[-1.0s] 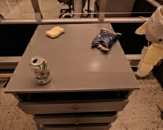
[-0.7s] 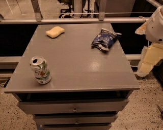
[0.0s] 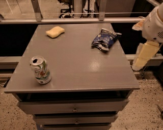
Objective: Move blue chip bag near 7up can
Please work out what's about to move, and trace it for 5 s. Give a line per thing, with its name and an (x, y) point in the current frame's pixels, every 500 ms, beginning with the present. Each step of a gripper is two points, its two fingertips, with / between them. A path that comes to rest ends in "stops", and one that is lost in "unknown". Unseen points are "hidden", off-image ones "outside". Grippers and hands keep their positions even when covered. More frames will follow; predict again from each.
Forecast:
blue chip bag: (105, 40) (105, 40) (105, 40) (105, 40) (105, 40) (105, 39) (104, 38) (102, 37) (96, 36) (87, 38) (77, 46)
robot gripper: (133, 28)/(135, 69) (122, 24)/(121, 61) (113, 24)/(108, 55) (108, 27)/(101, 52) (107, 29)/(100, 50) (107, 31)/(100, 49) (107, 35)/(101, 48) (104, 36)/(100, 41) (95, 35)/(94, 37) (87, 36)/(87, 38) (80, 44)/(79, 47)

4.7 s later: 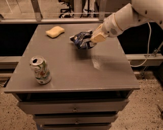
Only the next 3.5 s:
blue chip bag: (83, 40) (73, 49) (66, 58) (61, 64) (59, 67) (60, 68) stops
robot gripper: (85, 39)/(84, 41) (78, 47)/(77, 50) (72, 55)/(70, 58) (67, 61)/(66, 64) (67, 63)/(66, 67) (68, 56)/(73, 77) (72, 46)/(82, 77) (76, 40)/(87, 74)

